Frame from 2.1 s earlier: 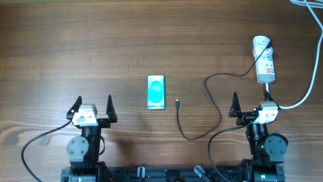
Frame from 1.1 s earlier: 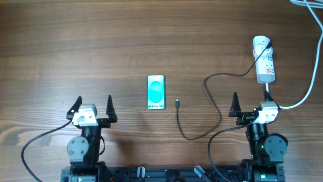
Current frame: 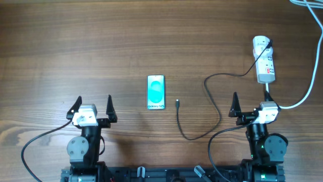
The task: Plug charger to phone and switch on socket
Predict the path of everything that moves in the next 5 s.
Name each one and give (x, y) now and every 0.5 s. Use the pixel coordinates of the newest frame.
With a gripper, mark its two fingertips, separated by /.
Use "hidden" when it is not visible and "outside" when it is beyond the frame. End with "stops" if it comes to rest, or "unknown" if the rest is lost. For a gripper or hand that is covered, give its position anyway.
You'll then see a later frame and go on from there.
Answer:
robot's left gripper: (81, 97)/(109, 96) (107, 92)/(131, 104) (101, 85)/(127, 99) (119, 77)/(138, 77) (136, 74)/(163, 76) (147, 79)/(171, 78) (147, 87)/(170, 85) (147, 89)/(170, 88) (145, 88)/(168, 87) (146, 93)/(168, 92) (149, 93)/(165, 92)

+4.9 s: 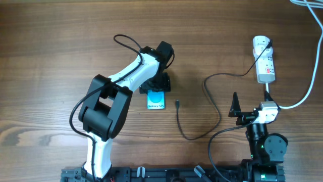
blue Galaxy phone: (156, 92) (157, 93) (170, 97) (185, 88) (177, 73) (168, 66) (166, 65) (164, 65) (163, 64) (161, 63) hidden
robot's left gripper: (149, 93)/(165, 92) (149, 93)/(164, 93) (165, 100)/(180, 95) (184, 93)/(193, 79) (175, 78)/(179, 61) (165, 71)/(167, 53) (163, 70)/(164, 52) (162, 71)/(164, 52) (161, 70)/(163, 52) (159, 69)/(160, 50) (159, 69)/(160, 50)
robot's right gripper: (235, 93)/(264, 92) (235, 93)/(264, 92) (235, 93)/(264, 92) (235, 93)/(264, 92) (235, 93)/(264, 92) (235, 93)/(264, 92) (235, 93)/(264, 92) (235, 93)/(264, 91) (231, 99)/(239, 89) (226, 90)/(242, 84) (226, 88)/(248, 91)

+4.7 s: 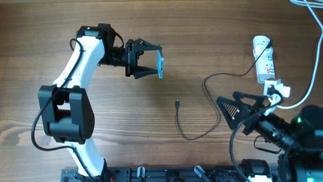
robot's left gripper: (159, 69)/(160, 50) (159, 69)/(160, 50) (159, 69)/(160, 50) (159, 69)/(160, 50) (159, 69)/(160, 49) (159, 73)/(159, 43) (159, 66)/(159, 51) (159, 58)/(159, 58) stops
robot's right gripper: (218, 99)/(234, 94) (198, 100)/(225, 99) (146, 66)/(174, 62) (156, 62)/(163, 62) (159, 61)/(161, 61) (163, 58)/(165, 59) (163, 59)/(163, 61) (162, 58)/(162, 60) (159, 53)/(165, 70) (153, 60)/(182, 69) (190, 54)/(219, 60)

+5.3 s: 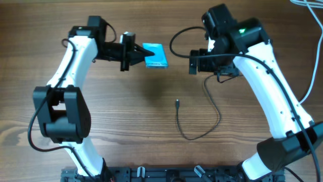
blue Galaxy phone: (155, 55) (144, 56) (136, 59) (129, 61) stops
robot's left gripper: (152, 55)/(152, 55) (132, 58)/(132, 58) (128, 62)/(128, 61) stops
robot's right gripper: (192, 71)/(220, 72) (181, 93)/(202, 95) (175, 103)/(189, 104) (175, 106)/(185, 107) (175, 109)/(182, 109) (177, 108)/(181, 109) (175, 108)/(182, 108) (176, 108)/(182, 109) stops

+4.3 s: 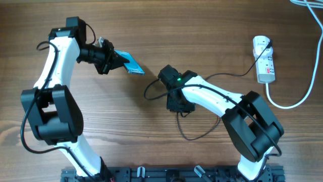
blue Galaxy phone: (130, 62) (130, 62) (130, 61) (135, 56) (153, 53) (166, 56) (166, 56) (166, 57) stops
black charging cable: (209, 95) (209, 95) (209, 95) (209, 95) (209, 94) (205, 91) stops
robot's left gripper: (128, 63)/(128, 63) (128, 63)/(128, 63) (128, 63)/(128, 63) (133, 56)/(134, 56) (152, 54)/(152, 54) (164, 57)/(165, 57) (165, 58)/(165, 58) (165, 58)/(165, 58) (165, 59)/(166, 59) stops
robot's right gripper: (176, 109)/(182, 110) (178, 110)/(181, 110) (178, 110)/(180, 110) (177, 110)/(177, 110) (174, 103)/(174, 103) (166, 96)/(166, 96) stops

